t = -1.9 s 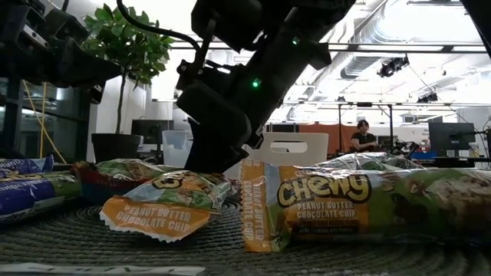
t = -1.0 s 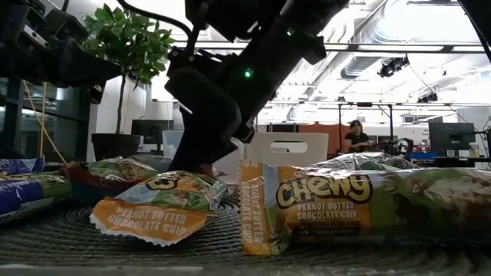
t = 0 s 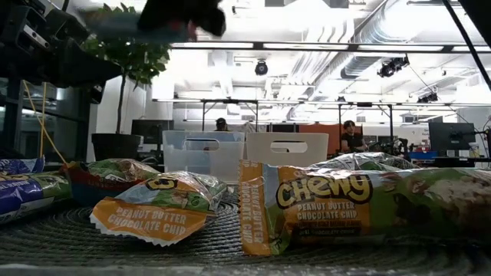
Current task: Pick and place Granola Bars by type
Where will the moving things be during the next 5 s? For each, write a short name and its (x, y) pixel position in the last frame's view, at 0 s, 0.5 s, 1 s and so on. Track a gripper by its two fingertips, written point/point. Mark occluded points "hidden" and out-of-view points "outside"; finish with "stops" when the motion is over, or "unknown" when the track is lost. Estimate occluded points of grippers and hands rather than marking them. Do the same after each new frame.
blue and red granola bar: (138, 25) hidden (209, 3) hidden hidden (262, 2) (264, 64) (253, 96) hidden hidden hidden
robot's right gripper: (142, 28)/(149, 37) outside (216, 8)/(219, 14) outside outside (263, 9)/(266, 12) (265, 72)/(267, 74) (253, 99)/(255, 101) (242, 121)/(243, 123) (256, 145)/(257, 146) (259, 147)/(260, 148)

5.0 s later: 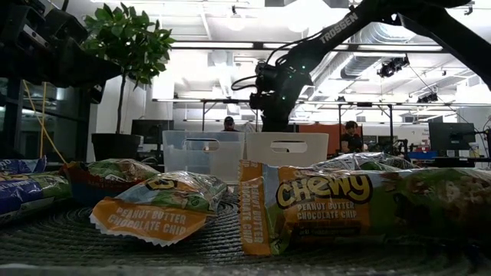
robot's right gripper: (259, 147)/(260, 148) (263, 148)/(264, 150) (251, 126)/(253, 128) (254, 71)/(255, 77) (269, 33)/(267, 44) (301, 23)/(287, 41) (384, 85)/(347, 101) (382, 111)/(338, 124) (368, 123)/(325, 131) (361, 132)/(318, 139) (369, 154)/(323, 156)

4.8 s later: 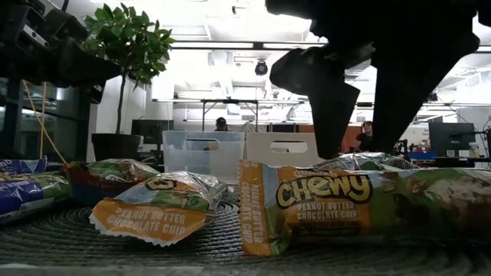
green Chewy granola bar: (364, 172) (364, 176) (365, 180) (363, 182) (358, 182) (342, 174) (250, 98) hidden hidden hidden (182, 61)
robot's right gripper: (379, 152)/(330, 157) (380, 152)/(336, 157) (387, 183)/(345, 181) (375, 186)/(342, 184) (362, 179)/(339, 178) (356, 176)/(343, 176) (267, 103)/(264, 104) outside outside outside (194, 72)/(194, 72)

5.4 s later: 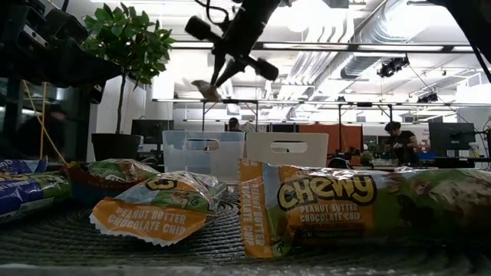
green Chewy granola bar: (206, 90) (213, 136) (214, 140) (213, 140) (206, 163) (204, 166) stops
robot's right gripper: (211, 88)/(211, 88) (216, 129)/(216, 129) (217, 131)/(217, 131) (216, 130)/(216, 130) (211, 128)/(219, 133) (197, 89)/(213, 100) (232, 6)/(234, 24) (308, 46)/(285, 52) (335, 116)/(299, 116) (348, 161)/(305, 157) (344, 194)/(301, 186)

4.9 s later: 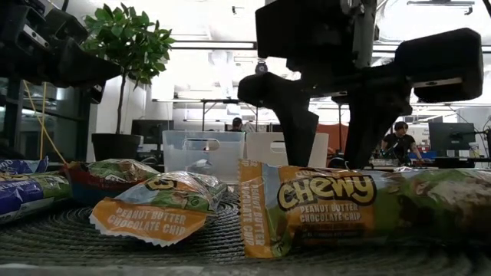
blue and yellow granola bar: hidden hidden hidden (304, 117) (238, 6) hidden (183, 54) (208, 93) (209, 118) (218, 133) (218, 158)
robot's right gripper: (345, 190)/(302, 183) (341, 200)/(308, 194) (331, 198)/(318, 195) (294, 144)/(290, 146) outside outside (159, 50)/(161, 54) (211, 93)/(214, 94) (205, 122)/(208, 124) (220, 130)/(224, 131) (219, 130)/(228, 133)

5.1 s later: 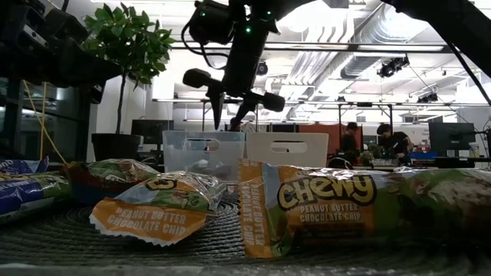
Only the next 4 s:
robot's right gripper: (218, 129)/(229, 133) (200, 125)/(213, 129) (193, 121)/(206, 127) (203, 73)/(212, 83) (264, 26)/(259, 41) outside/(289, 12) outside (448, 98)/(372, 108) (462, 175)/(371, 172)

